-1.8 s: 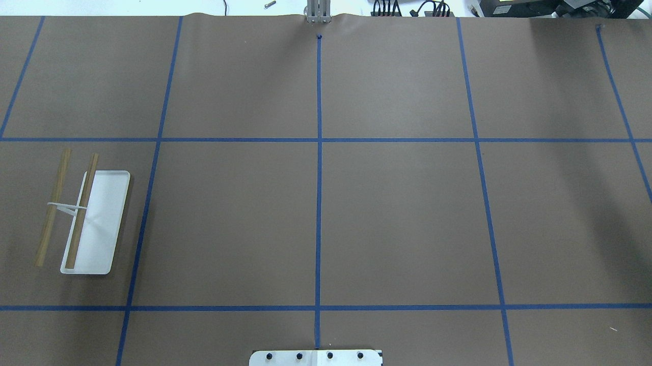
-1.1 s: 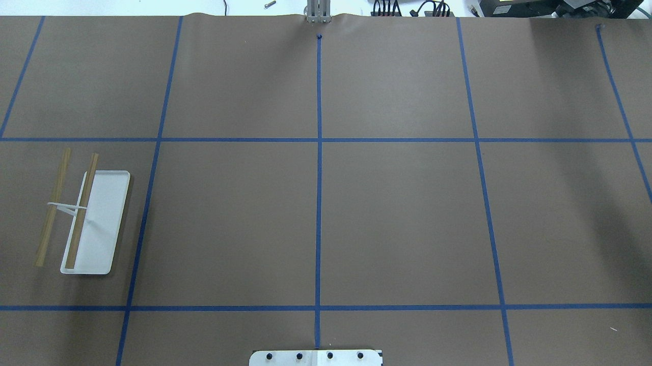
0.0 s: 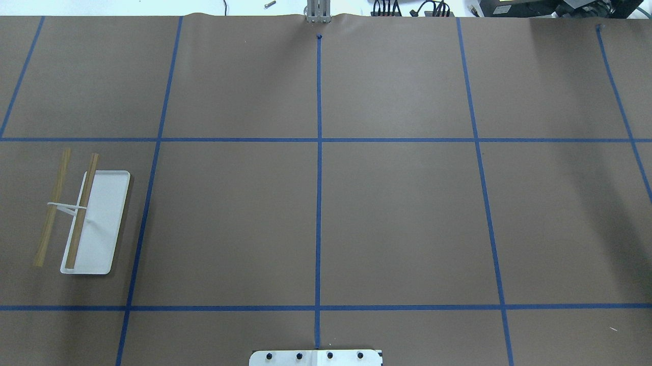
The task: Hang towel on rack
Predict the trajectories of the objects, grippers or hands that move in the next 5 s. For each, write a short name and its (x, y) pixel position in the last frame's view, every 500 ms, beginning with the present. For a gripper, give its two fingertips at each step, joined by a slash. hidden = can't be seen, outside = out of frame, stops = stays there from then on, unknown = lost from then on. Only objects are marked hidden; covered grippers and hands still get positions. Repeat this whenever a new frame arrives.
blue and grey towel: hidden hidden hidden hidden hidden hidden hidden hidden hidden (647, 94) (550, 120)
robot's right gripper: outside outside outside outside outside outside outside outside outside outside (600, 80)/(601, 80)

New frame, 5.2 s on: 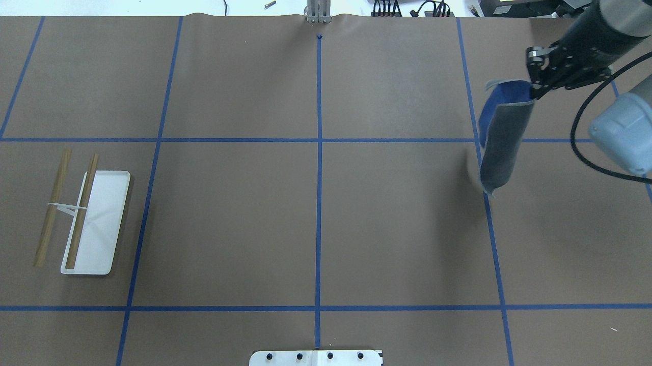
blue and grey towel: (503, 132) (395, 163) (320, 152) (296, 139) (275, 127) (269, 120) (262, 112) (260, 109) (261, 108) (256, 121) (243, 138)
robot's left gripper: outside (27, 104)/(55, 82) (82, 100)/(107, 73) (163, 117)/(184, 82) (206, 134)/(220, 88) (223, 132)/(230, 83) (231, 136)/(237, 87) (234, 129)/(238, 89) (239, 116)/(240, 101) (236, 111)/(236, 110) (224, 121)/(225, 120)
robot's right gripper: (538, 93)/(538, 93) (411, 115)/(411, 115) (339, 107)/(339, 107) (300, 94)/(300, 94) (279, 79)/(279, 79) (262, 66)/(262, 66) (254, 57)/(254, 58) (252, 56)/(253, 56) (250, 57)/(251, 57) (251, 58)/(253, 60) (269, 55)/(297, 85)

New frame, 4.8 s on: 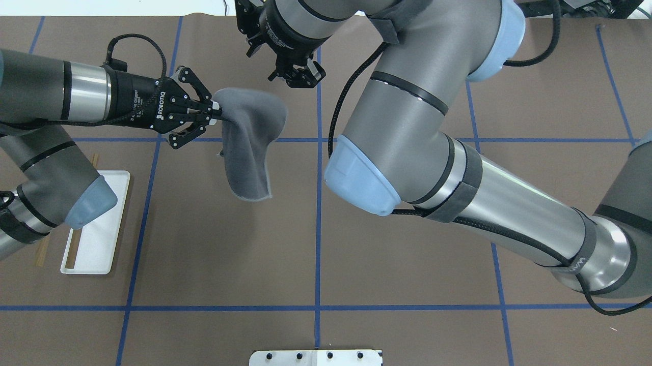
blue and grey towel: (250, 138) (225, 144) (161, 183) (98, 200) (72, 196) (65, 195) (60, 196) (65, 197) (73, 199) stops
robot's left gripper: (230, 116)/(230, 116) (201, 125)/(201, 124) (130, 167)/(130, 167) (62, 179)/(62, 179) (20, 170)/(20, 170) (3, 181)/(3, 181) outside outside outside outside outside
robot's right gripper: (258, 56)/(274, 74) (289, 51)/(329, 94) (301, 56)/(341, 97) (308, 60)/(348, 99) (310, 60)/(349, 99) (313, 60)/(352, 99) (348, 60)/(386, 97) (356, 62)/(394, 97) (370, 59)/(407, 95) (434, 64)/(474, 92) (534, 75)/(578, 93)

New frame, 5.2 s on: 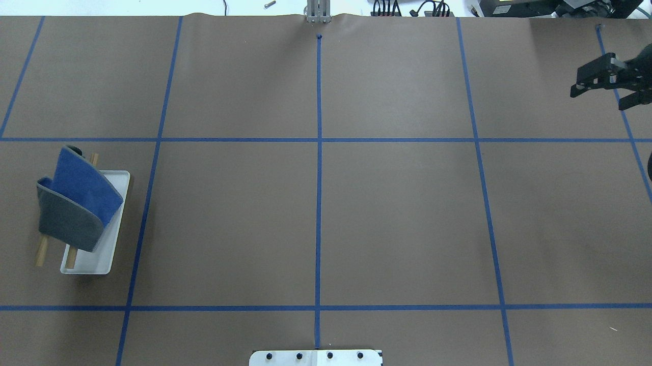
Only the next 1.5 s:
robot's right gripper: (575, 92)/(620, 103) (642, 137)/outside outside outside

